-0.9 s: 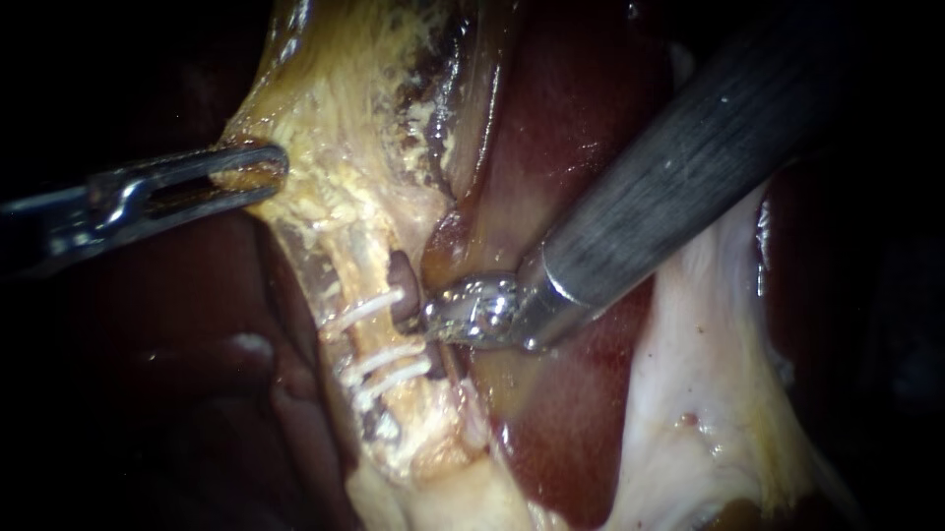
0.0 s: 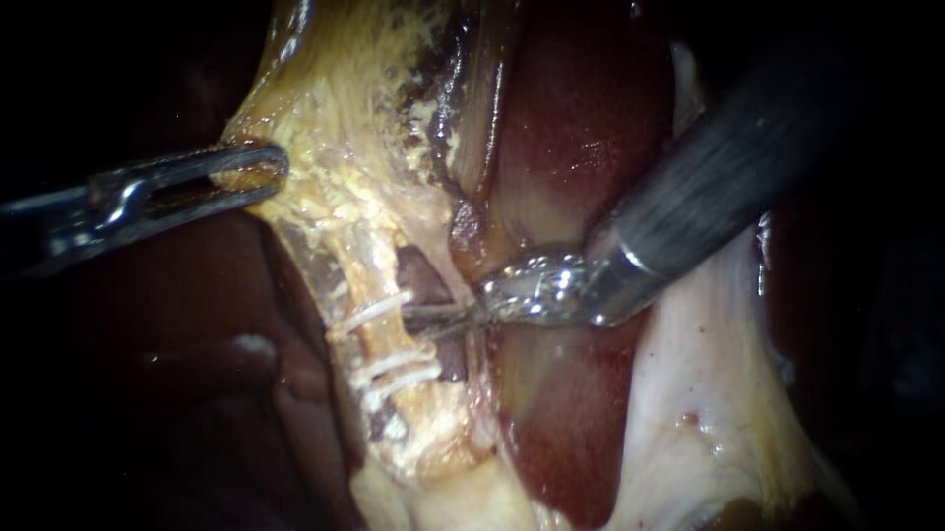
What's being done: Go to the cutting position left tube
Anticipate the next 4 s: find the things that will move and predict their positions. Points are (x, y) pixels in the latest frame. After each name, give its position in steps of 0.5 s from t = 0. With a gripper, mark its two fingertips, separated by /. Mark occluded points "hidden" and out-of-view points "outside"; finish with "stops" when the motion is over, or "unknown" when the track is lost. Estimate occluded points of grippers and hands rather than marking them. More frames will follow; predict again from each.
right gripper: (400, 311)/(405, 336) (416, 302)/(420, 342) (432, 292)/(435, 348) (397, 309)/(399, 371) (379, 321)/(377, 377) (364, 336)/(356, 389) (354, 345)/(340, 400) (339, 340)/(320, 384) (329, 336)/(309, 375)

